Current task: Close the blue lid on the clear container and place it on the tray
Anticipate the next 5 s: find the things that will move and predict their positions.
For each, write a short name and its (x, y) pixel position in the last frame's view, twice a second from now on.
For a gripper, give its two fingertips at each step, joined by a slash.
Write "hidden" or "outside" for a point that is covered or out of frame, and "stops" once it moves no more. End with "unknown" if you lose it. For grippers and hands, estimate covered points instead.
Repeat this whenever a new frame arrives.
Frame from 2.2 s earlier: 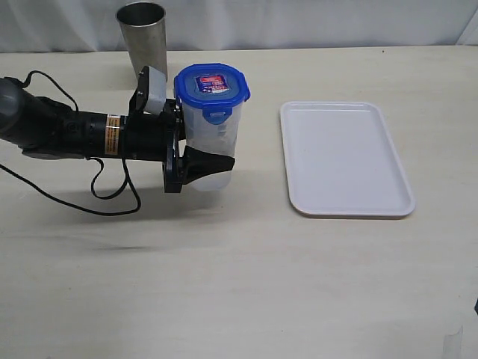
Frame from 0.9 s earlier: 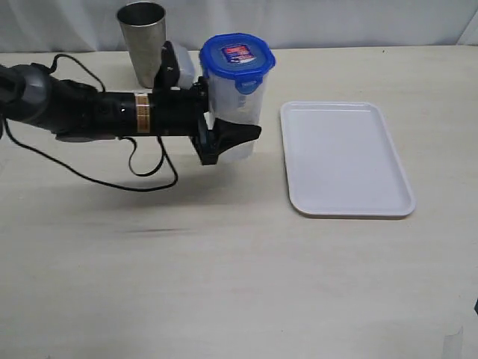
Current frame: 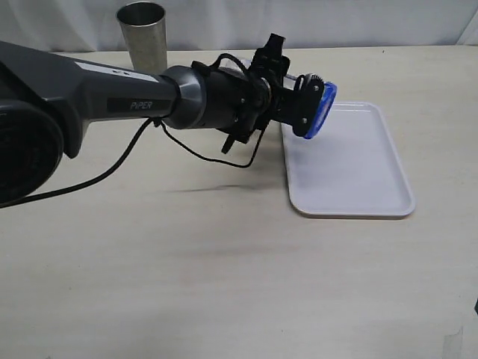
clear container with blue lid: (284, 93) (288, 78) (292, 76) (302, 79) (341, 95) (385, 114) (381, 107) (378, 107) (377, 113) (374, 120) (376, 126)
robot's left gripper: (278, 67)/(263, 105) (293, 52)/(267, 86) (297, 51)/(260, 76) (314, 57)/(274, 81) (310, 62)/(277, 94) (362, 101)/(372, 145) (386, 92)/(415, 118) (377, 113)/(405, 139) (375, 124)/(401, 151) (374, 125)/(400, 151) (364, 119)/(400, 154)

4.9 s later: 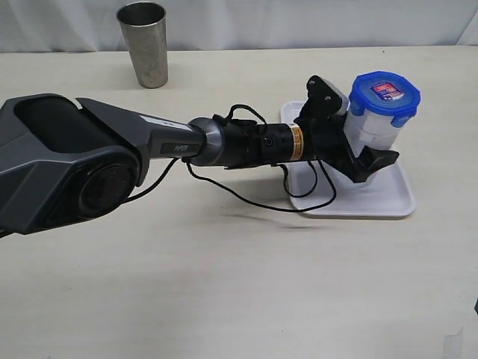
clear container with blue lid: (376, 126) (375, 126) (375, 126) (374, 125) (372, 125) (369, 125) stops
robot's left gripper: (366, 120)/(402, 155) (364, 123)/(398, 161) (363, 123)/(395, 163) (354, 137)/(386, 175) (347, 118)/(377, 155) (316, 135)/(329, 171) (310, 127)/(317, 159) (307, 68)/(314, 100) outside/(255, 11) outside outside

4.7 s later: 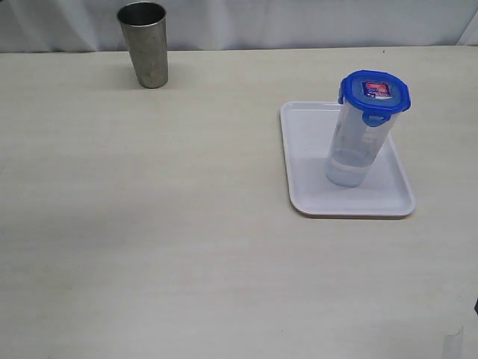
robot's left gripper: outside outside outside/(20, 34) (25, 49)/(69, 166) (26, 52)/(70, 168) (26, 52)/(70, 168) outside stops

